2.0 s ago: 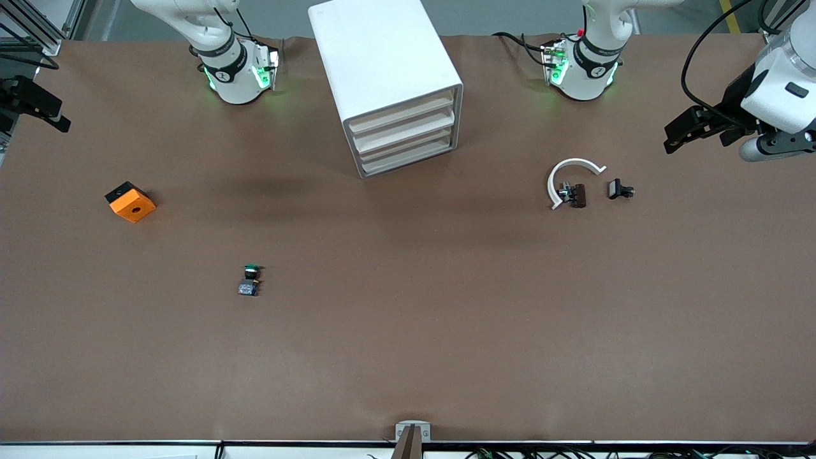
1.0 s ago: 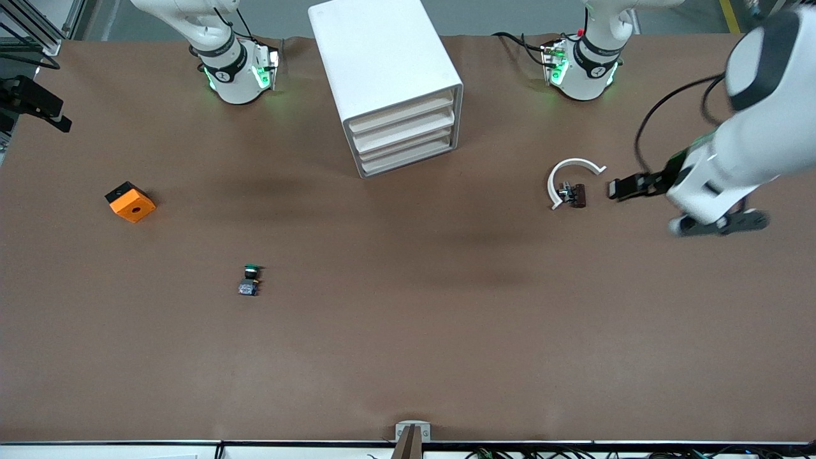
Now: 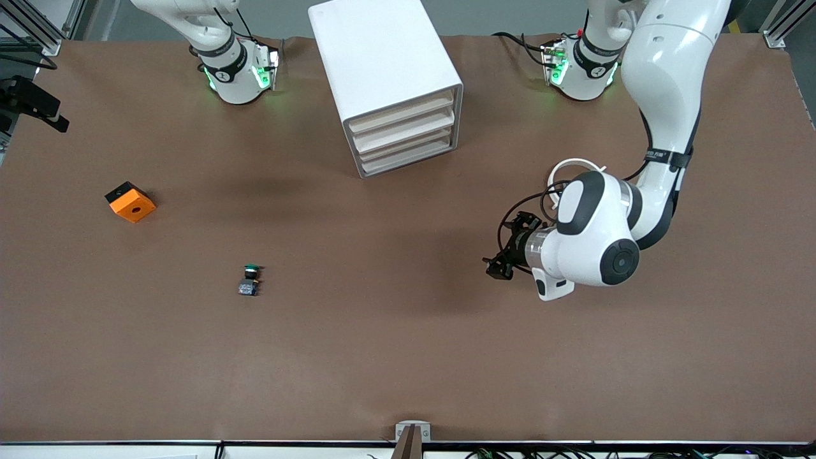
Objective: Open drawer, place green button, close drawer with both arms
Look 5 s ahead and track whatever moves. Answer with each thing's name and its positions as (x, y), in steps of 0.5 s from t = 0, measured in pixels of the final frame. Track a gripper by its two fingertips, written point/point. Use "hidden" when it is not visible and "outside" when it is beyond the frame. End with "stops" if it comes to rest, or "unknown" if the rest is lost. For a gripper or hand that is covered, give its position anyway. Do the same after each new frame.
green button: (250, 280) (250, 280) (250, 280) (250, 280) (250, 280) (250, 280) (250, 280) (252, 280) (261, 273) (270, 267) (325, 235)
white drawer: (400, 136) (400, 136) (400, 136) (400, 136) (400, 136) (400, 136) (402, 139) (412, 156) (414, 161) (416, 166) (417, 167)
robot's left gripper: (486, 259)/(504, 226) (471, 253)/(471, 216) (439, 206)/(438, 177) (423, 177)/(421, 159) (412, 160)/(410, 146) (405, 148)/(404, 138) (404, 142)/(404, 139) (423, 181)/(423, 178) (425, 189)/(425, 185) (431, 214)/(434, 190) (470, 257)/(476, 223)
robot's right gripper: (11, 126)/(65, 128) (28, 141)/(79, 142) (68, 199)/(113, 200) (120, 239)/(163, 240) (185, 272)/(221, 275) (219, 286)/(253, 290) (225, 283)/(257, 288) (233, 283)/(265, 289) (244, 286)/(258, 288) (255, 277)/(269, 281) (319, 237)/(333, 245)

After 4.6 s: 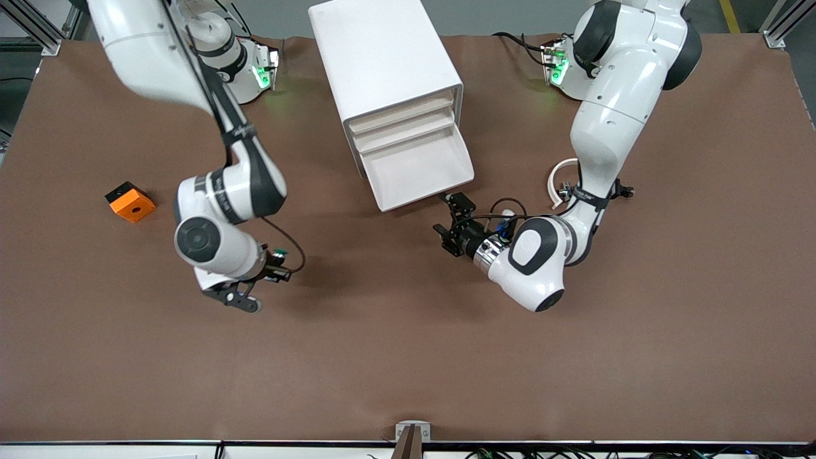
green button: (273, 265) (346, 222) (402, 182) (428, 161) (434, 161) (437, 161) hidden hidden hidden hidden hidden
robot's left gripper: (435, 225)/(440, 195) (486, 268)/(493, 233) (528, 296)/(538, 258) (555, 291)/(573, 256) (555, 273)/(584, 245) (539, 261)/(571, 236) (495, 260)/(529, 240) (487, 261)/(521, 242) (446, 259)/(479, 245) (416, 231)/(448, 221) (416, 199)/(448, 190)
robot's right gripper: (270, 268)/(284, 274) (339, 223)/(353, 231) (389, 182)/(400, 192) (418, 154)/(429, 164) (424, 158)/(435, 168) (424, 161)/(434, 171) (420, 159)/(435, 175) (413, 160)/(441, 178) (360, 192)/(398, 203) (235, 221)/(279, 223) (118, 224)/(166, 223)

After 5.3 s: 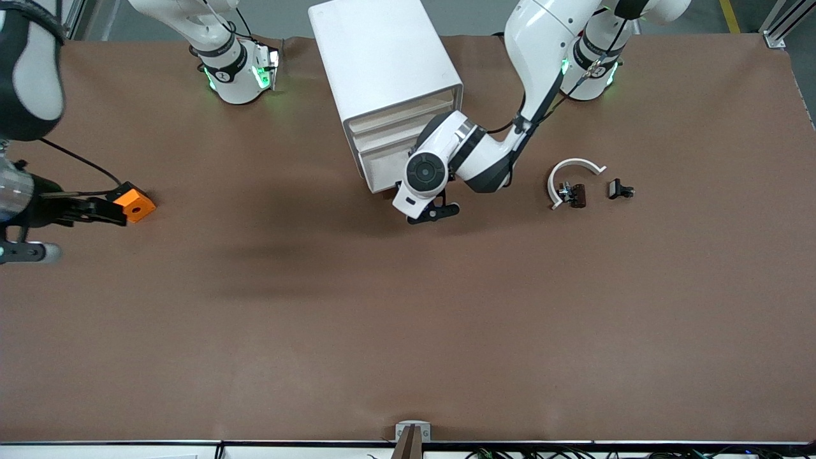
white drawer: (409, 152) (402, 140) stops
robot's left gripper: (408, 186)/(439, 179) (395, 167)/(425, 159) (390, 157)/(420, 148) (418, 206)/(450, 192) (517, 262)/(549, 239) (618, 242)/(656, 217) (667, 209)/(714, 196) (688, 169)/(739, 160) (684, 160)/(735, 152) (686, 161)/(738, 156) (689, 161)/(743, 157)
robot's right gripper: (73, 221)/(122, 220) (44, 208)/(95, 207) (36, 207)/(87, 207) (31, 184)/(83, 184) (22, 165)/(74, 166) (21, 155)/(74, 155) (21, 143)/(75, 143) (23, 146)/(76, 145) (19, 145)/(73, 145) stops

